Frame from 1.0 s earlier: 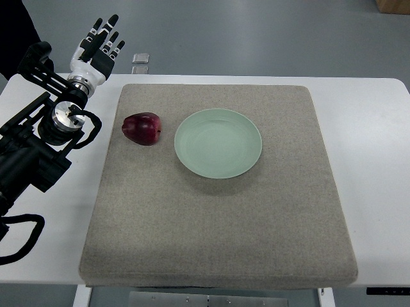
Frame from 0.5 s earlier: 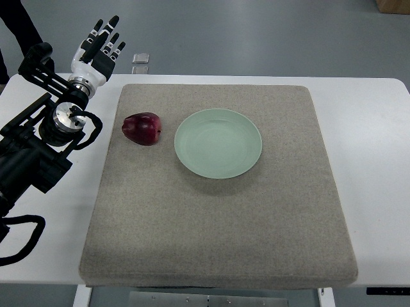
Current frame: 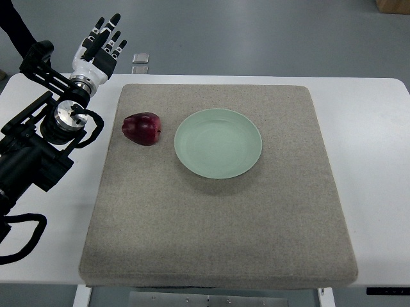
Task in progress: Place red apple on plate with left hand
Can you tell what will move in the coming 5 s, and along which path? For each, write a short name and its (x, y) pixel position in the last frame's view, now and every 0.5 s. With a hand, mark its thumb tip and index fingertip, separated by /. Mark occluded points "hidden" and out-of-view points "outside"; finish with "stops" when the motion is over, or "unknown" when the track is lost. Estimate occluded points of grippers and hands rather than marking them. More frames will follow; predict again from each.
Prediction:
black and white robot hand: (118, 15)/(103, 19) (117, 11)/(101, 15) (116, 8)/(102, 9) (131, 16)/(113, 1) (138, 2)/(126, 1) (140, 73)/(151, 35) (124, 113)/(151, 66) (119, 133)/(153, 91) (127, 146)/(158, 106) (139, 153)/(168, 114) (141, 152)/(163, 123)

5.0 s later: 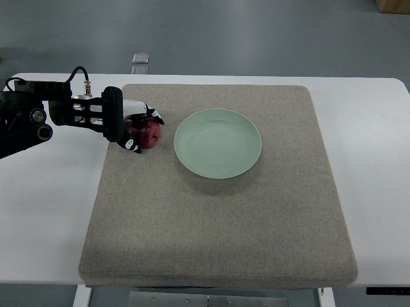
dark red apple: (142, 132) (139, 138) (166, 119) (202, 130) (211, 144) (212, 141) (220, 137) (217, 150) stops
black and white robot hand: (141, 152)/(163, 123) (144, 158)/(161, 133) (169, 140)/(189, 115) (202, 153)/(225, 128) (211, 166)/(233, 142) (213, 162)/(234, 138) (211, 153)/(242, 110) (197, 100)/(215, 53) (144, 45)/(137, 23) (107, 8)/(82, 2) (107, 16)/(84, 9)

